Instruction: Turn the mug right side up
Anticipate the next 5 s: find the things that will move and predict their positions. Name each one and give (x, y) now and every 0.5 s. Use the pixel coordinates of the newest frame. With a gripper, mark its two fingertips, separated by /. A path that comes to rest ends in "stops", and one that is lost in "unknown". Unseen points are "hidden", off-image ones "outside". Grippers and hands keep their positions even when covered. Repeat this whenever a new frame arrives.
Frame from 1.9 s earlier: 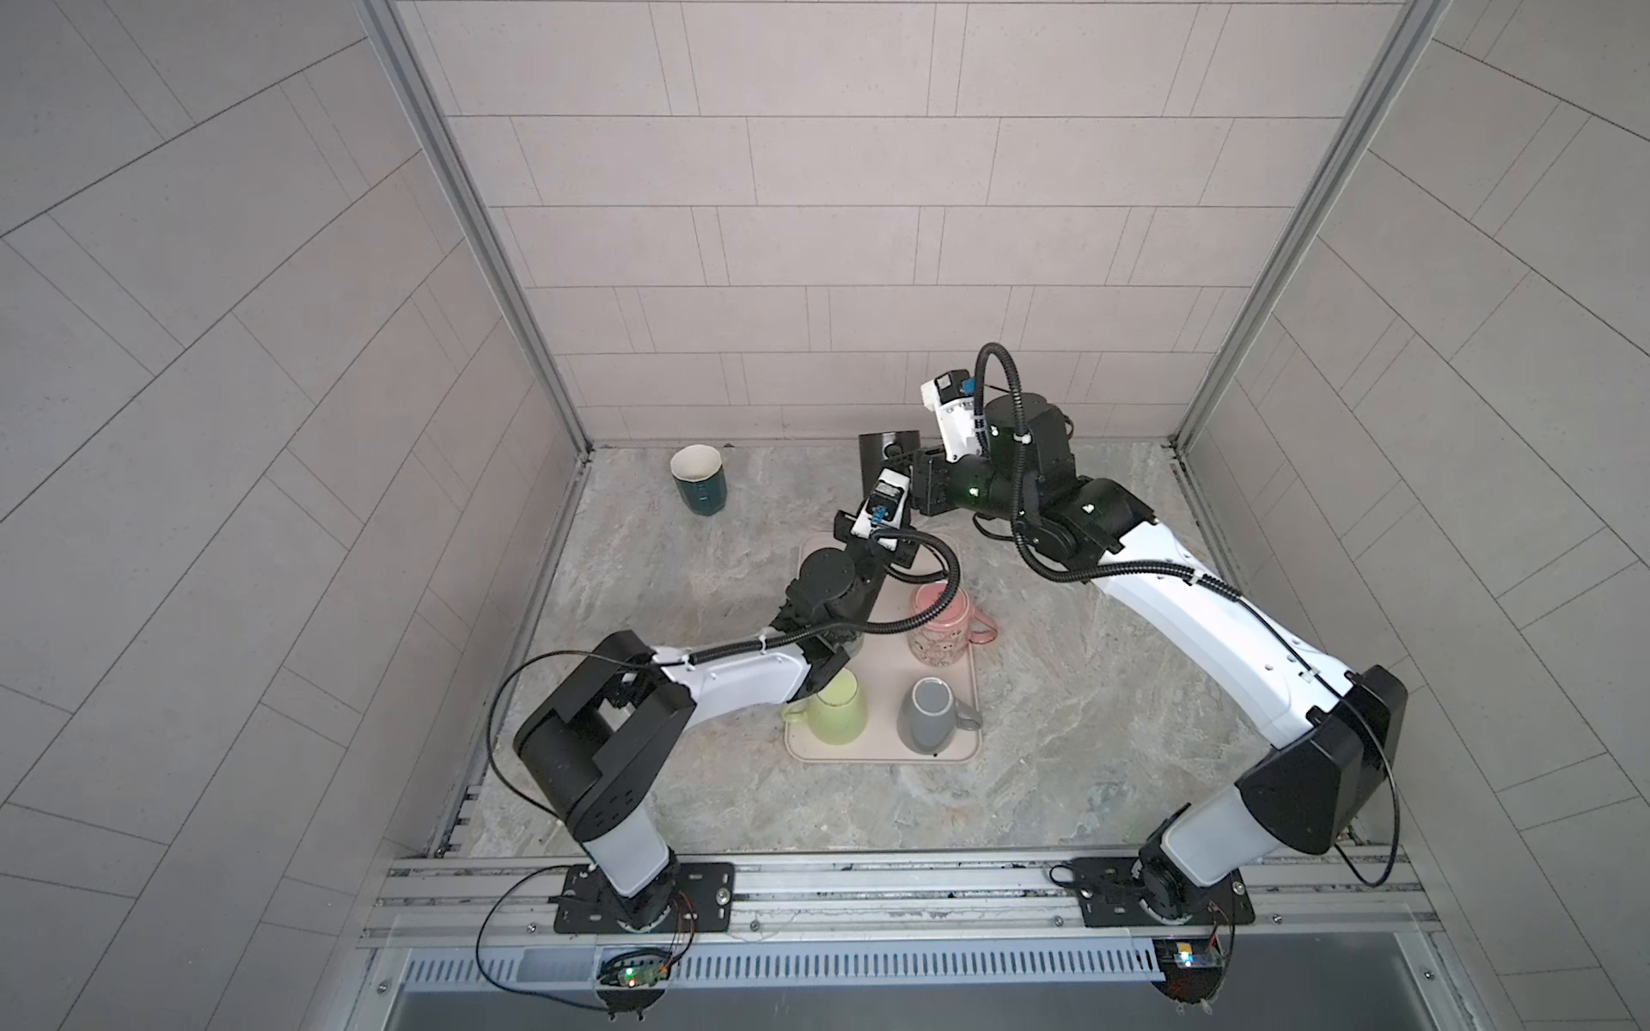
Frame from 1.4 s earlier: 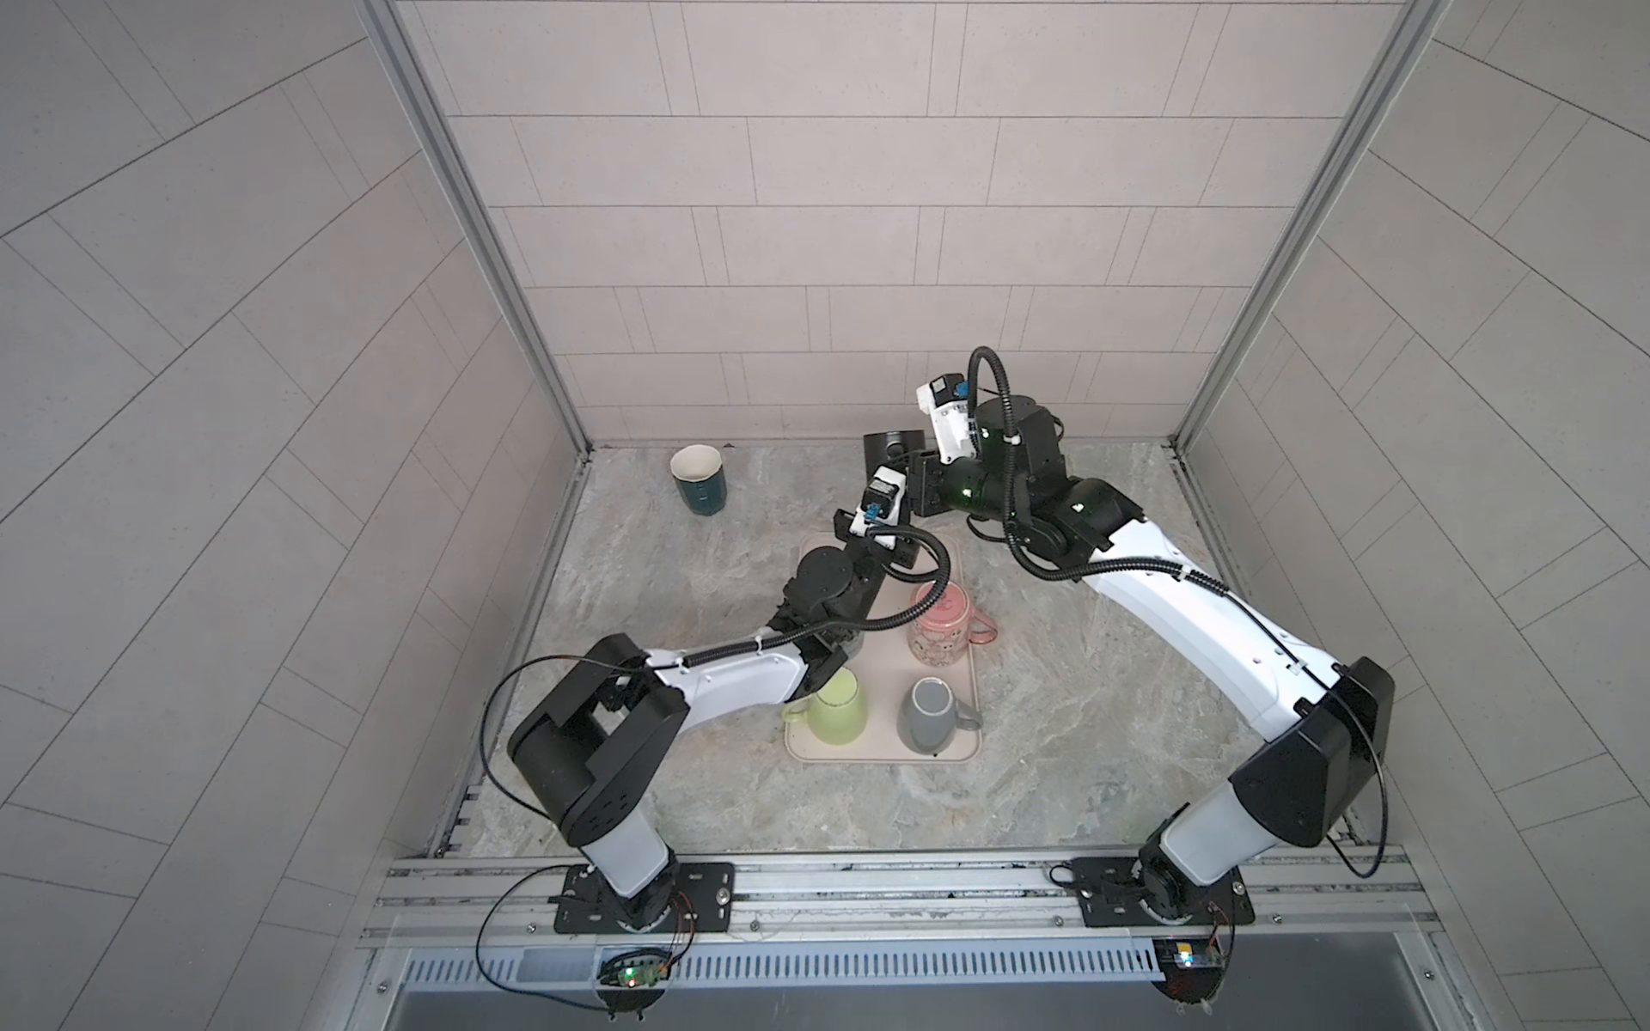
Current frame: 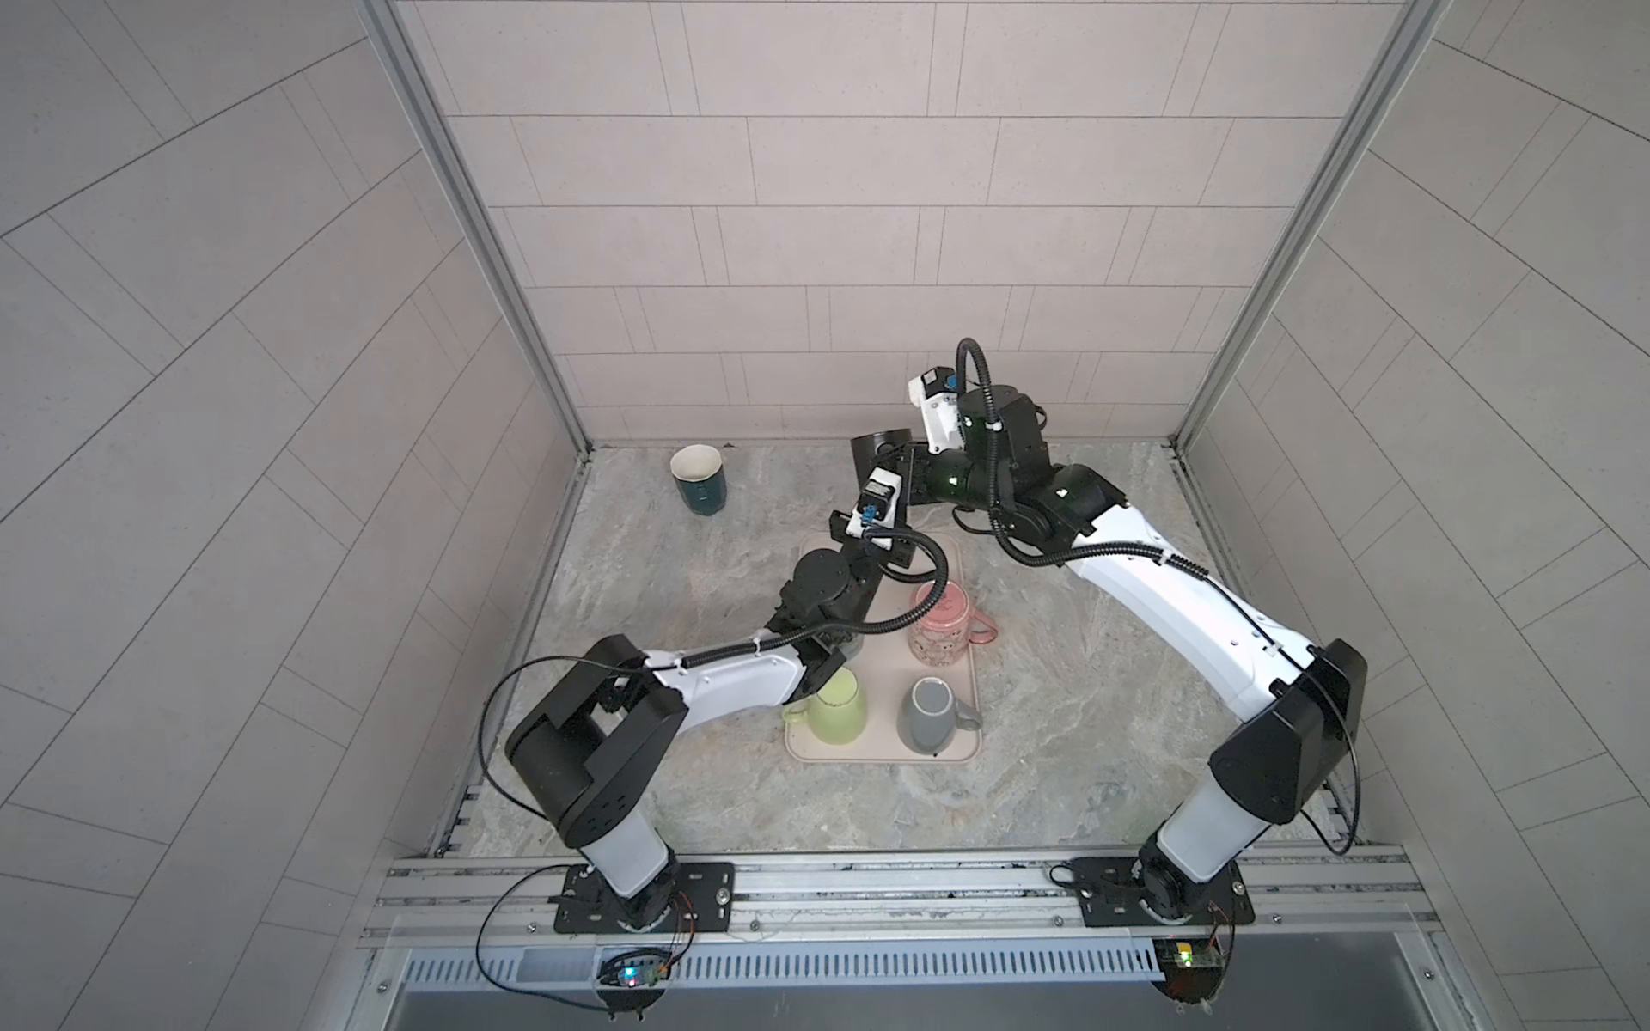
black mug: (884, 467) (882, 467) (892, 465) (920, 473) (972, 490) (993, 477) (1010, 476) (1019, 481) (1019, 491) (1016, 503) (1016, 505)
left gripper: (882, 454)/(897, 456) (876, 451)/(902, 454) (874, 456)/(918, 459) (870, 460)/(912, 464) (846, 451)/(879, 456) (788, 434)/(825, 433) (764, 437)/(804, 438) (763, 440)/(804, 443) (768, 444)/(809, 447) stops
right gripper: (879, 464)/(882, 487) (876, 464)/(879, 487) (886, 465)/(888, 488) (911, 471)/(914, 494) (959, 482)/(962, 505) (985, 473)/(985, 497) (988, 472)/(990, 497) (992, 476)/(994, 502) (991, 487)/(997, 511) (990, 500)/(1000, 521) (988, 503)/(999, 525)

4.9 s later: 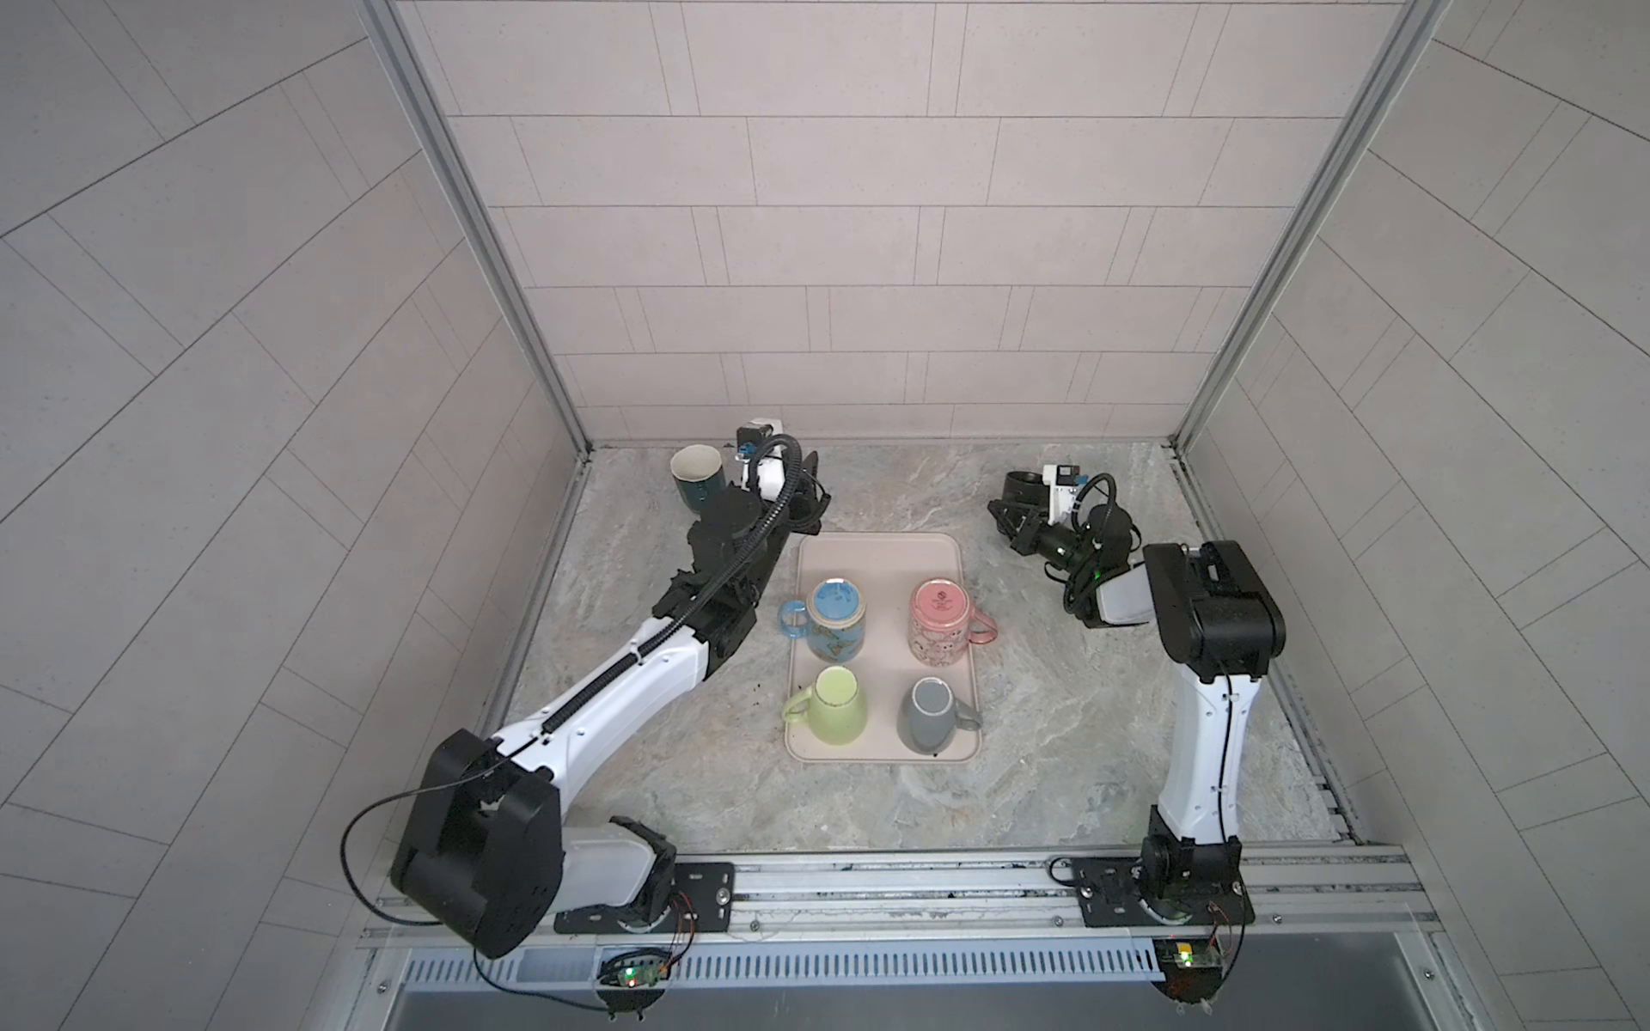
left gripper: (776, 448)/(817, 454) (776, 448)/(817, 451) (776, 448)/(817, 454) (757, 453)/(793, 458) (726, 458)/(757, 461) (698, 476)/(721, 483) (695, 497)/(716, 514) stops
right gripper: (990, 503)/(1000, 523) (980, 505)/(995, 531) (977, 510)/(995, 536) (975, 512)/(992, 536) (993, 515)/(1004, 538) (1022, 564)/(1035, 583) (1012, 620)/(1046, 647) (992, 605)/(1026, 645) (980, 588)/(1008, 631) (967, 590)/(990, 637) (967, 598)/(985, 639)

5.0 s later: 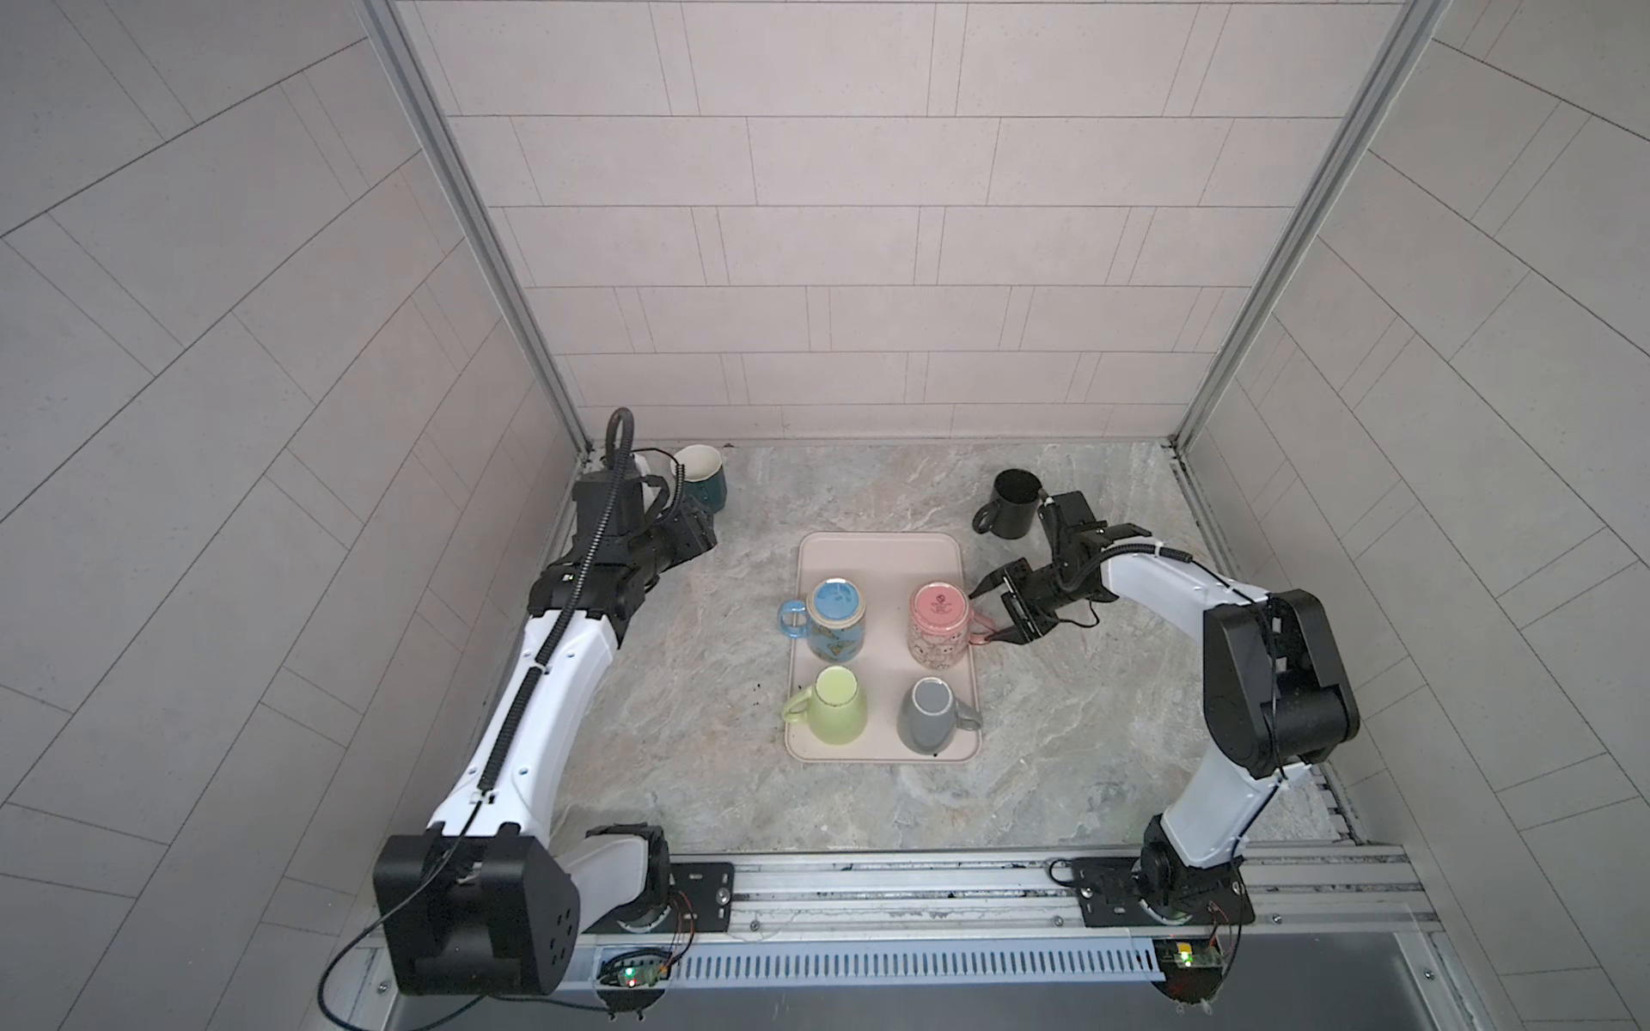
pink mug: (941, 624) (938, 629) (936, 634) (936, 634) (937, 642) (942, 644) (944, 624) (949, 587) (943, 567) (921, 558) (907, 543)
left gripper: (693, 497)/(712, 515) (693, 497)/(712, 515) (693, 497)/(712, 515) (693, 497)/(712, 515) (693, 497)/(712, 515) (693, 497)/(712, 515) (694, 497)/(712, 515) (695, 496)/(713, 514) (714, 480)/(728, 495) (778, 457)/(784, 468) (849, 465)/(849, 479)
right gripper: (967, 598)/(985, 639) (963, 602)/(978, 642) (959, 606)/(972, 644) (959, 608)/(967, 637) (955, 610)/(965, 625) (947, 605)/(957, 617) (934, 579)/(944, 587) (926, 538)/(936, 547) (908, 520)/(918, 530) (881, 533)/(890, 542) (869, 542)/(876, 550)

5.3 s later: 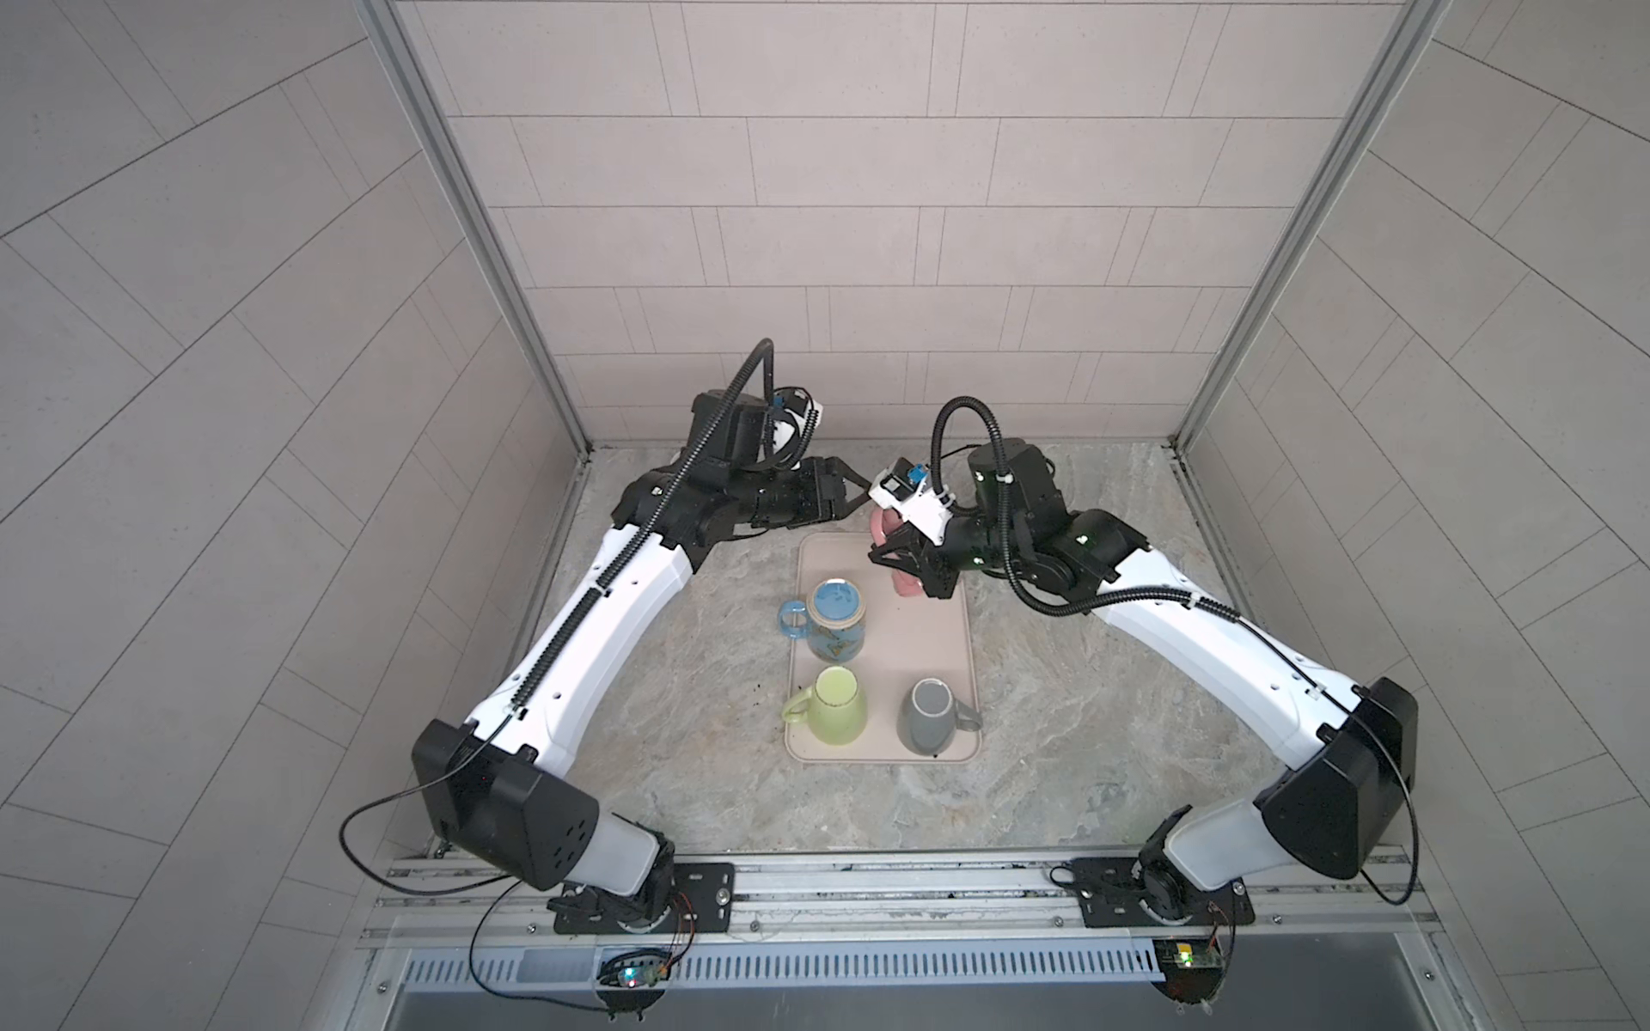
pink mug: (905, 546) (902, 539) (898, 538) (894, 537) (892, 533) (894, 531) (890, 535) (879, 533) (856, 493) (822, 473) (796, 473)
left gripper: (871, 485)/(866, 500) (876, 490)/(874, 508) (873, 495)/(871, 514) (870, 501)/(867, 521) (865, 508)/(864, 523) (864, 510)/(864, 522) (864, 512)/(864, 522) (860, 506)/(860, 516) (842, 473)/(842, 484) (817, 467)/(821, 476) (795, 476)/(804, 483)
right gripper: (869, 552)/(876, 559) (860, 541)/(868, 549) (854, 541)/(862, 549) (850, 541)/(858, 549) (848, 541)/(856, 549) (848, 536)/(854, 547) (852, 521)/(856, 537) (867, 508)/(868, 526) (907, 515)/(901, 531) (929, 520)/(921, 534) (935, 518)/(927, 531)

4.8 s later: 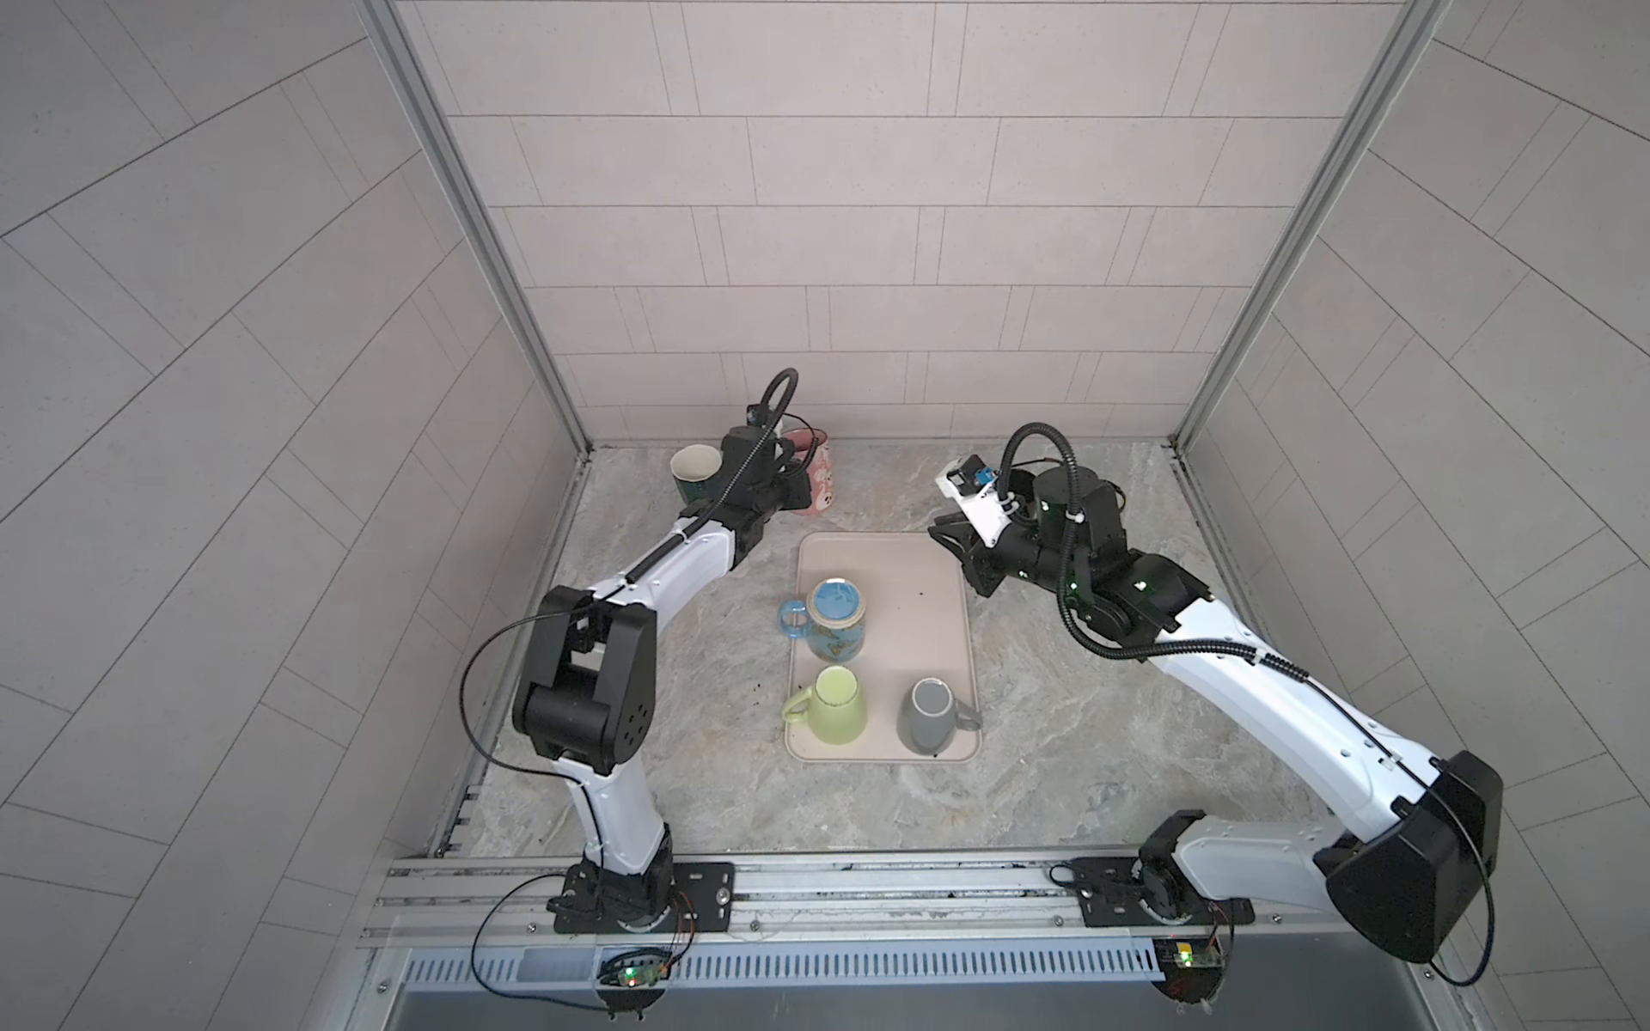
left gripper: (802, 472)/(809, 479) (786, 482)/(797, 487) (779, 485)/(789, 490) (773, 481)/(796, 487) (762, 480)/(801, 485) (760, 483)/(802, 490) (751, 486)/(784, 494) (756, 504)/(777, 528) (789, 578)/(774, 610) (808, 594)/(785, 631) (813, 598)/(790, 639)
right gripper: (936, 521)/(928, 534) (933, 515)/(925, 528) (933, 515)/(925, 528) (930, 519)/(923, 531) (928, 520)/(921, 533) (928, 522)/(922, 535) (928, 527)/(921, 540) (924, 535)/(912, 554) (927, 542)/(910, 565) stops

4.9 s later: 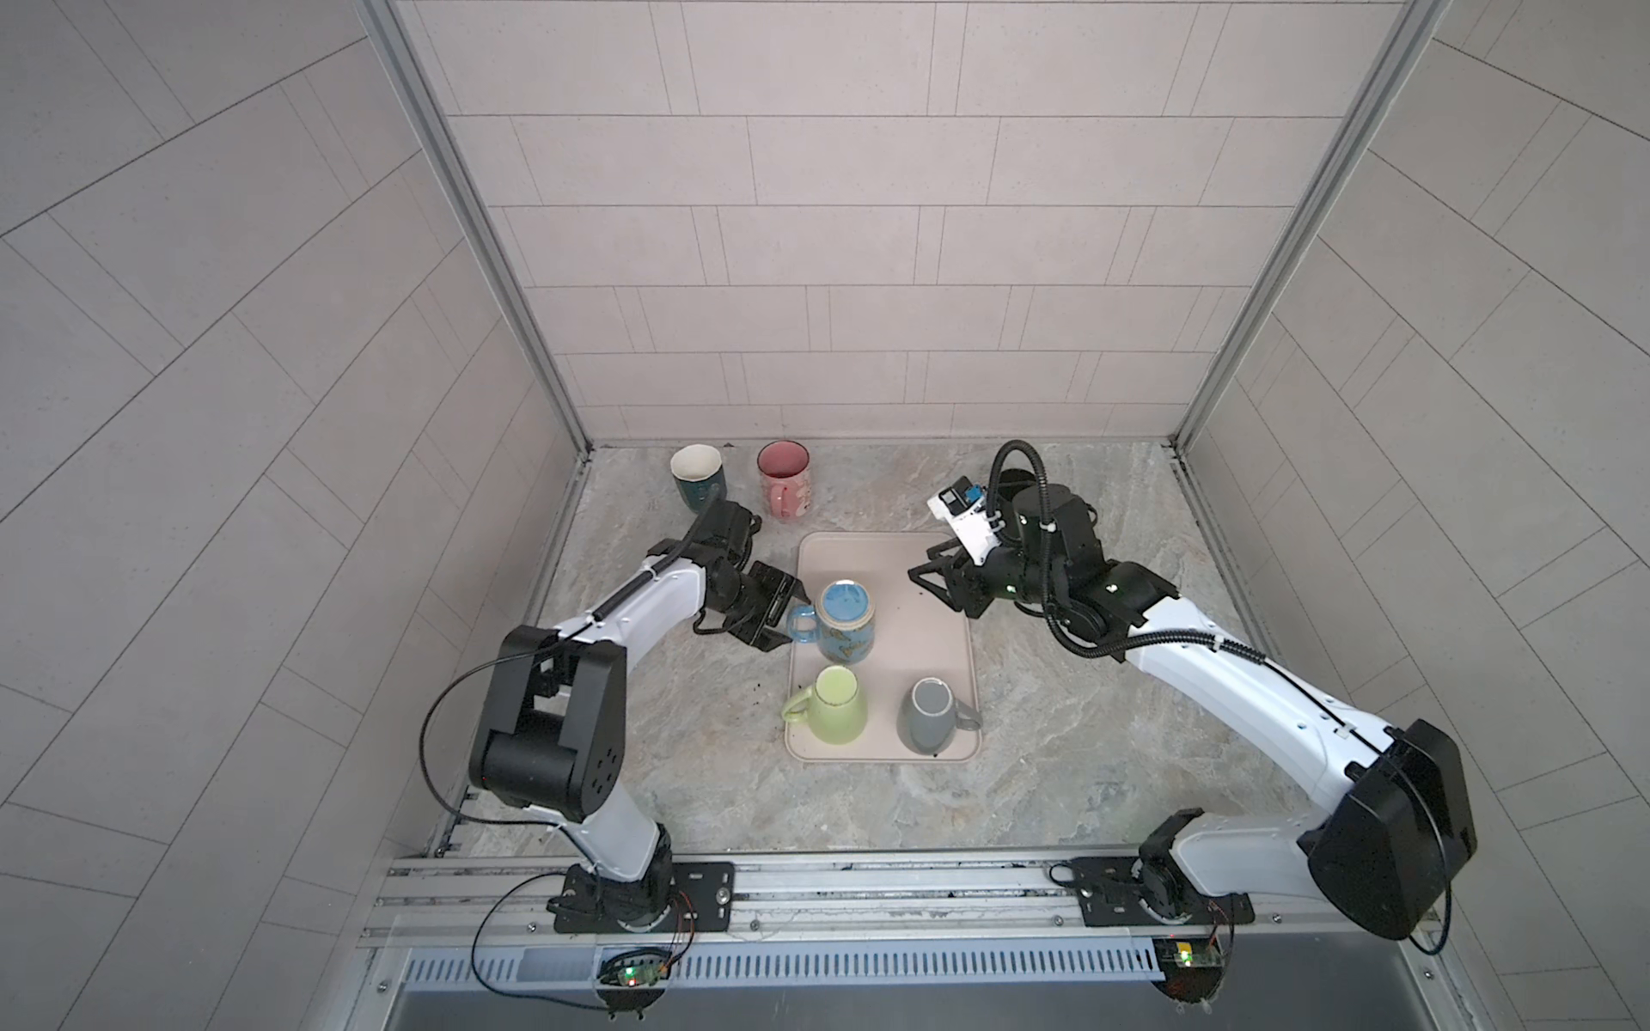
blue patterned mug: (841, 621) (841, 621) (839, 625) (838, 629) (838, 599) (841, 566) (844, 547) (851, 521) (864, 522) stops
left gripper: (812, 598)/(789, 639) (815, 601)/(797, 639) (813, 604)/(802, 624) (814, 604)/(806, 617) (816, 571)/(808, 584) (827, 535)/(820, 548) (838, 520)/(833, 533) (842, 506)/(845, 517) (851, 507)/(859, 517) stops
right gripper: (925, 549)/(907, 572) (925, 549)/(907, 572) (927, 549)/(909, 572) (930, 547)/(912, 571) (931, 546)/(914, 568) (932, 538)/(917, 558) (930, 516)/(912, 532) (895, 505)/(884, 516) (862, 495)/(860, 509) (852, 490)/(852, 506) (840, 486)/(843, 499)

